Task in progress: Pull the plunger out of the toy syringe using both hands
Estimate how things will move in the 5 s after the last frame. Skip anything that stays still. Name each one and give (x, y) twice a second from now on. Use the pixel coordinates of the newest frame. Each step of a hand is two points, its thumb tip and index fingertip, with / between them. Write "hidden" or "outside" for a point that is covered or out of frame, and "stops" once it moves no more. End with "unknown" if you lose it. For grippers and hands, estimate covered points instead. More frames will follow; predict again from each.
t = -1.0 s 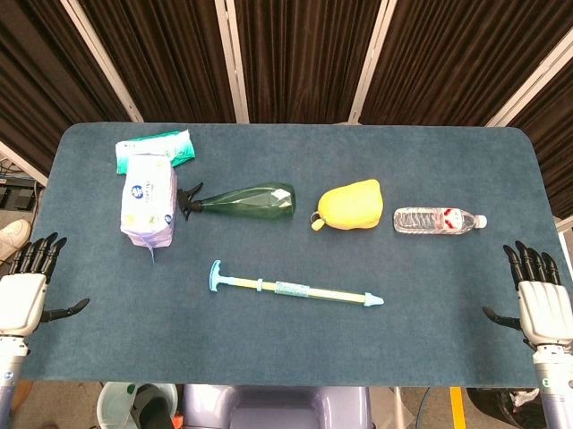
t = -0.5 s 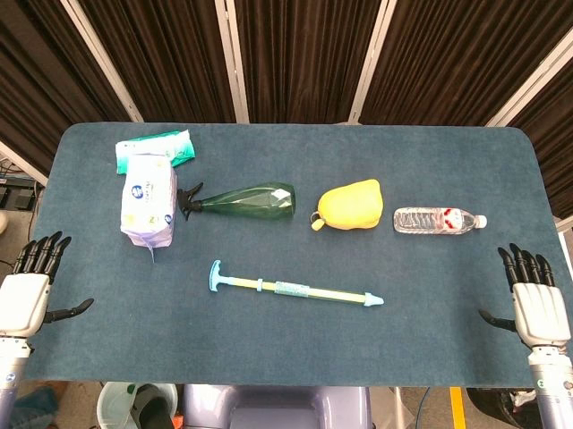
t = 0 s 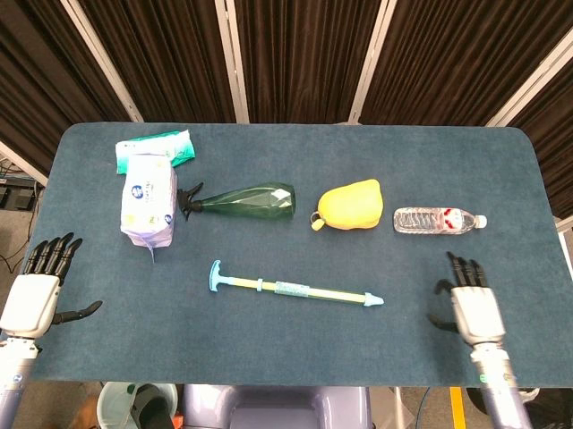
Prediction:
blue and yellow toy syringe: (294, 290) (294, 290) (294, 290) (294, 290) (294, 290) (290, 292) (293, 288) (296, 283) (302, 280) (308, 277) (310, 274)
left robot hand: (102, 302)/(81, 240) (98, 302)/(78, 239) (94, 299)/(72, 236) (94, 298)/(72, 235) (95, 298)/(74, 236) (139, 278)/(133, 252) (211, 283)/(209, 249) (235, 287)/(235, 256) (244, 281)/(243, 263) (244, 271)/(244, 264) (238, 269)/(236, 260)
right robot hand: (429, 316)/(437, 290) (386, 316)/(393, 293) (363, 312)/(368, 289) (351, 307)/(355, 291) (347, 306)/(350, 291) (345, 308)/(348, 293) (346, 304)/(350, 290) (350, 300)/(354, 287) (356, 298)/(361, 283) (364, 294)/(368, 281) (372, 292)/(378, 277)

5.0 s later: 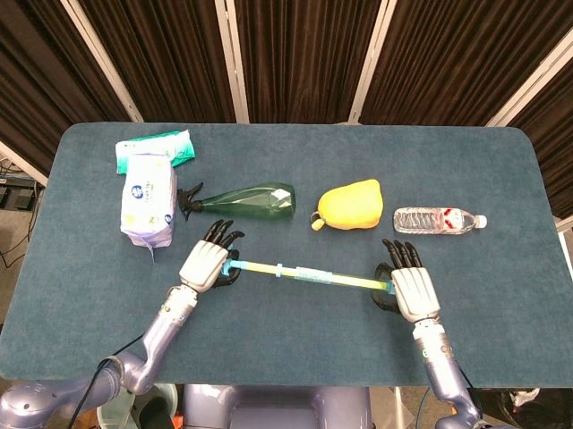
blue and yellow toy syringe: (310, 274) (313, 273) (319, 271) (324, 271) (327, 273) (331, 275) (333, 275) (334, 270) (332, 279) stops
left robot hand: (238, 269)/(236, 260) (230, 268)/(227, 259) (223, 271)/(219, 263) (216, 275)/(212, 265) (212, 282)/(208, 272) (212, 288)/(209, 278) (214, 289)/(210, 278) (217, 296)/(218, 265) (212, 298)/(216, 250) (177, 299)/(174, 243) (95, 305)/(73, 244)
right robot hand: (372, 292)/(378, 277) (382, 289)/(388, 273) (400, 282)/(405, 267) (417, 279)/(422, 263) (429, 277)/(434, 262) (435, 276)/(441, 260) (439, 275)/(444, 260) (437, 283)/(443, 268) (432, 295)/(436, 259) (446, 300)/(460, 241) (503, 293)/(535, 233)

